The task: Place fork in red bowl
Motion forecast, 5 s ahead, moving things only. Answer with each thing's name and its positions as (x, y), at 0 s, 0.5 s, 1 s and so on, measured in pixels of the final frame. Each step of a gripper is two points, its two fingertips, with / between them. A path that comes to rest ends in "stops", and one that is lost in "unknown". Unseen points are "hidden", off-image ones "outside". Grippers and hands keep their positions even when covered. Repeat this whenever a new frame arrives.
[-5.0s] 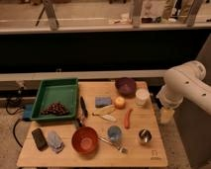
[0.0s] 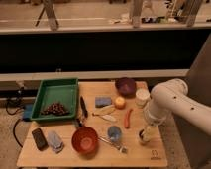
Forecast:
robot gripper: (145, 142)/(146, 136) (144, 143)/(146, 138) (144, 145)/(145, 139) (143, 146)/(144, 140) (142, 147)/(144, 141) (142, 149)/(143, 142) (141, 150)/(142, 143) (140, 152)/(142, 144) (140, 153)/(141, 145) (139, 155)/(140, 146) (138, 156)/(139, 147)

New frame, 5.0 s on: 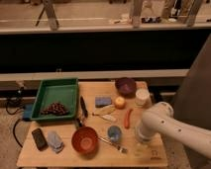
robot gripper: (138, 156)/(139, 147) (138, 154)/(139, 146) (137, 153)/(138, 144) (136, 151)/(137, 142) (135, 149)/(136, 141) (134, 147)/(135, 139) (134, 145)/(134, 137) (133, 144)/(134, 136) (132, 142)/(133, 134) (131, 140)/(132, 132) (125, 142)/(126, 133)

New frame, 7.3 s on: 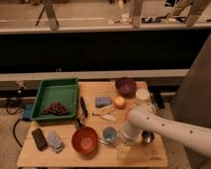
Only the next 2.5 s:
blue plastic cup: (110, 135) (106, 135) (104, 134) stops
robot gripper: (121, 159)/(116, 141) (118, 162)/(114, 143) (117, 163)/(114, 146) (117, 163)/(114, 148) (117, 163)/(115, 150) (117, 163)/(115, 152)

